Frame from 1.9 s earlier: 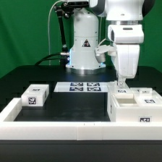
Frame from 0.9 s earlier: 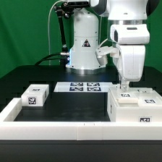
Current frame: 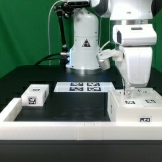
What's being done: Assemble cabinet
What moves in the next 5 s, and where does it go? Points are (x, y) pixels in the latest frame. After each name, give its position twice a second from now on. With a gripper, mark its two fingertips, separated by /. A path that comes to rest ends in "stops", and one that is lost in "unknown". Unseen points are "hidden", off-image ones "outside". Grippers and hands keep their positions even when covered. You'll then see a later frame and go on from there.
gripper: (128, 96)/(127, 95) (129, 98)/(126, 93) (131, 101)/(124, 90) (124, 80)/(124, 73) (122, 79)/(126, 73) (115, 81)/(139, 78) (116, 81)/(145, 78) (123, 86)/(151, 83) (121, 89)/(148, 86) (118, 95)/(146, 93) (118, 96)/(146, 94)

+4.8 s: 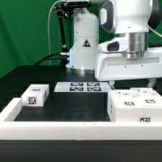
gripper: (118, 96)/(146, 94) (118, 101)/(145, 100) (117, 102)/(145, 101) (114, 104)/(142, 102) (115, 105)/(143, 103) (121, 105)/(135, 104) (128, 104)/(128, 104) (128, 104)/(128, 104) (128, 100)/(128, 100) (117, 102)/(137, 101) (110, 104)/(138, 102)

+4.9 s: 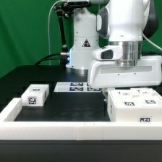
white cabinet door: (126, 98) (126, 98) (126, 98) (125, 98) (126, 94) (126, 90) (127, 88) (127, 88) stops
white cabinet door: (146, 97) (146, 97) (147, 98) (145, 97) (147, 93) (148, 90) (149, 88) (150, 88) (151, 89) stops
white cabinet body: (137, 105) (137, 105) (137, 105) (135, 105) (135, 102) (136, 97) (137, 94) (137, 93) (137, 92) stops
gripper: (110, 104)/(138, 102) (109, 104)/(137, 103) (114, 106)/(139, 104) (123, 106)/(130, 105) (127, 95)/(129, 95) (129, 85)/(129, 85) (129, 81)/(129, 81) (132, 73)/(132, 73) (131, 67)/(131, 67) (131, 66)/(131, 66) (133, 63)/(133, 63)

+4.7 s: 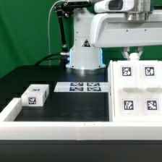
white cabinet door: (128, 89) (129, 88) (128, 89) (131, 102) (130, 100) stops
white cabinet door: (151, 89) (153, 88) (152, 89) (156, 102) (155, 100) stops
white cabinet body: (137, 92) (139, 91) (138, 92) (141, 98) stops
gripper: (131, 64)/(132, 64) (133, 63)/(133, 63) (131, 63)/(131, 63) (133, 58)/(133, 58) (124, 58)/(141, 57) (114, 62)/(143, 60) (109, 63)/(138, 62) (80, 68)/(109, 67) (61, 68)/(91, 67) (30, 72)/(60, 72) (13, 77)/(42, 77)

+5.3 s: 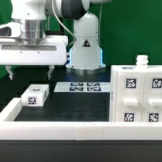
white cabinet top block: (36, 95) (36, 95) (36, 95) (36, 95) (37, 95) (46, 82) (64, 62) (77, 54) (88, 48) (104, 47) (122, 48)
gripper: (15, 79)/(43, 79) (20, 86)/(48, 86) (20, 90)/(48, 90) (24, 93)/(44, 92) (26, 92)/(45, 92) (31, 84)/(50, 83) (48, 61)/(68, 61) (77, 41)/(101, 41) (77, 43)/(100, 43) (104, 38)/(129, 38) (131, 40)/(158, 40)

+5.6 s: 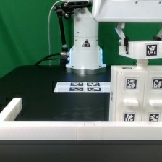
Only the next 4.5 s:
white cabinet door: (130, 101) (130, 102) (131, 102) (131, 102) (131, 102) (133, 102) stops
white cabinet top block: (143, 50) (145, 54) (145, 56) stops
gripper: (127, 46)/(153, 46) (129, 50)/(155, 50) (130, 52)/(156, 52) (130, 52)/(156, 52) (129, 52)/(157, 52) (131, 52)/(158, 53) (137, 52)/(155, 53) (142, 52)/(150, 54) (144, 45)/(157, 45) (143, 46)/(160, 48)

